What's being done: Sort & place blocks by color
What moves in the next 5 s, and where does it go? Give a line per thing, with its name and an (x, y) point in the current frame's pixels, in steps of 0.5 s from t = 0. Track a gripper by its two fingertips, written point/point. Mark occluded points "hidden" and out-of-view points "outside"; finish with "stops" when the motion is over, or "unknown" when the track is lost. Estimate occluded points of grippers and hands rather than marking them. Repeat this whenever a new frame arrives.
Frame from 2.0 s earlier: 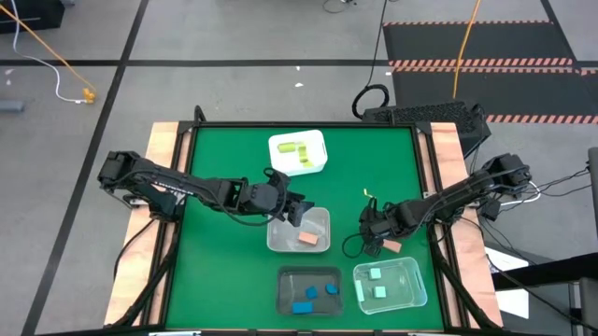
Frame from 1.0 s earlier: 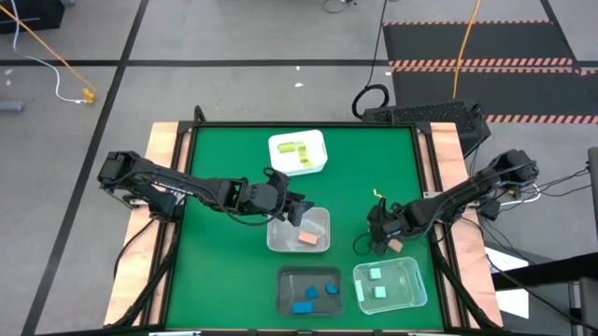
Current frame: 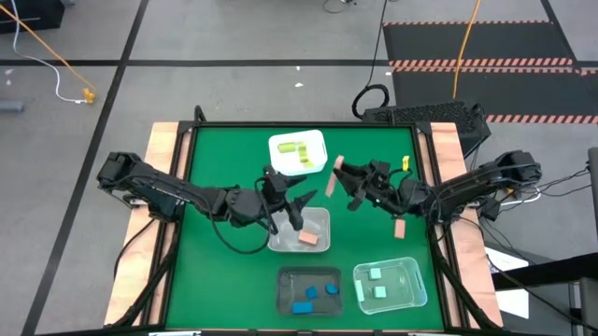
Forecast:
long pink block: (334, 175) (313, 169) (302, 167) (300, 169) (300, 172) (299, 176) (302, 198) (297, 211) (300, 217) (303, 222) (305, 227)
robot's left gripper: (309, 178)/(318, 192) (307, 169)/(317, 184) (301, 159)/(312, 172) (304, 167)/(307, 171) (306, 173)/(309, 176) (307, 168)/(309, 172) (313, 201)/(314, 205) (303, 216)/(305, 219) (301, 221)/(304, 223) (304, 219)/(309, 222) (321, 216)/(325, 220)
robot's right gripper: (334, 170)/(337, 166) (315, 162)/(318, 157) (301, 168)/(304, 162) (299, 171)/(303, 163) (306, 182)/(312, 167) (337, 195)/(342, 185) (378, 230)/(386, 222) (391, 229)/(402, 224) (390, 234)/(402, 231) (393, 231)/(405, 230) (396, 230)/(402, 228)

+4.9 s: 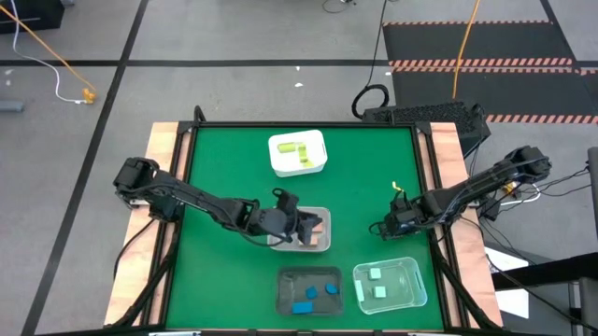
short pink block: hidden hidden (347, 204) (344, 200) (338, 192) (333, 182) (328, 174) (327, 172) (328, 172) (326, 168) (317, 181)
robot's left gripper: (318, 217)/(322, 220) (322, 216)/(326, 219) (324, 214)/(327, 218) (331, 203)/(334, 207) (331, 195)/(337, 204) (330, 184)/(337, 191) (329, 179)/(336, 185) (329, 172)/(333, 175) (331, 175)/(332, 177) (329, 169)/(331, 171) (320, 177)/(321, 180)
robot's right gripper: (395, 230)/(403, 228) (391, 230)/(396, 228) (354, 219)/(357, 217) (345, 207)/(345, 204) (339, 202)/(340, 198) (325, 191)/(328, 185) (327, 181)/(330, 175) (325, 181)/(329, 175) (321, 192)/(326, 181) (323, 207)/(329, 194) (326, 225)/(330, 213)

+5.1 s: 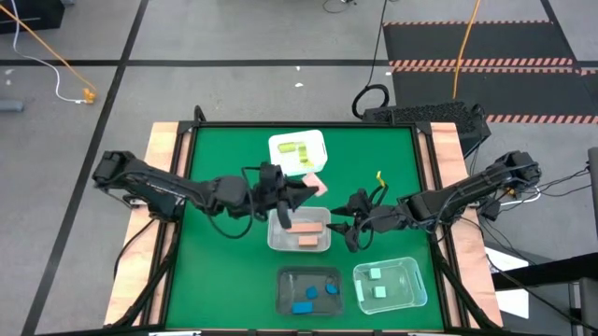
short pink block: (315, 185) (309, 212) (304, 221) (299, 230) (303, 233) (308, 233) (308, 225) stops
robot's left gripper: (318, 182)/(319, 186) (313, 211)/(314, 214) (295, 232)/(298, 235) (300, 236)/(302, 239) (299, 235)/(303, 239) (299, 232)/(306, 239) (275, 210)/(280, 220) (235, 186)/(240, 196) (252, 197)/(257, 206) (239, 179)/(244, 186) (237, 173)/(242, 178)
robot's right gripper: (326, 225)/(330, 213) (326, 225)/(330, 213) (329, 238)/(331, 226) (347, 223)/(348, 210) (360, 211)/(363, 199) (363, 223)/(359, 212) (361, 221)/(360, 210) stops

